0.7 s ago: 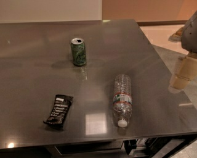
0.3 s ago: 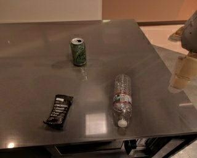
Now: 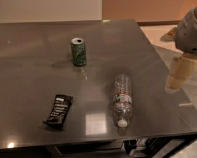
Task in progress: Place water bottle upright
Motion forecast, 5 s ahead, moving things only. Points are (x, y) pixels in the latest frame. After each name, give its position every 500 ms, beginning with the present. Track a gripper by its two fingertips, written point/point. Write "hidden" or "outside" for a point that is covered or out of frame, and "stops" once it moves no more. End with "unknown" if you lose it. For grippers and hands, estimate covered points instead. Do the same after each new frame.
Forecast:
clear plastic water bottle: (123, 99) (123, 99) (123, 99) (123, 99) (123, 99) (123, 99) (122, 99) (121, 98) (120, 98) (118, 89) (113, 79)
robot gripper: (160, 40)/(169, 92) (137, 46)/(158, 94) (120, 54)/(152, 97) (106, 63)/(149, 100) (100, 75)/(149, 105) (97, 87)/(150, 110) (99, 95)/(145, 111) (103, 99)/(137, 110) (106, 104)/(129, 109) (104, 96)/(125, 104) (97, 83)/(116, 94)

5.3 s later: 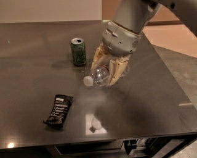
clear plastic water bottle: (108, 73) (106, 69) (109, 66) (110, 66) (110, 68) (112, 72) (111, 76) (111, 80) (110, 83) (110, 84) (109, 84)
robot gripper: (91, 73)/(107, 86) (91, 64)/(102, 78) (96, 57)/(103, 72) (101, 53)/(104, 69) (104, 54)/(106, 69) (107, 59)/(108, 73) (107, 64)/(108, 77) (108, 68)/(108, 81) (108, 71)/(108, 85) (107, 72)/(108, 86) (105, 73)/(106, 87)

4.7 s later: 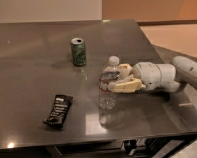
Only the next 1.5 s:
clear plastic water bottle: (110, 85) (108, 84) (106, 101) (104, 118)
robot gripper: (106, 73)/(107, 87) (105, 73)/(106, 87) (104, 67)/(115, 97) (103, 62)/(123, 107)

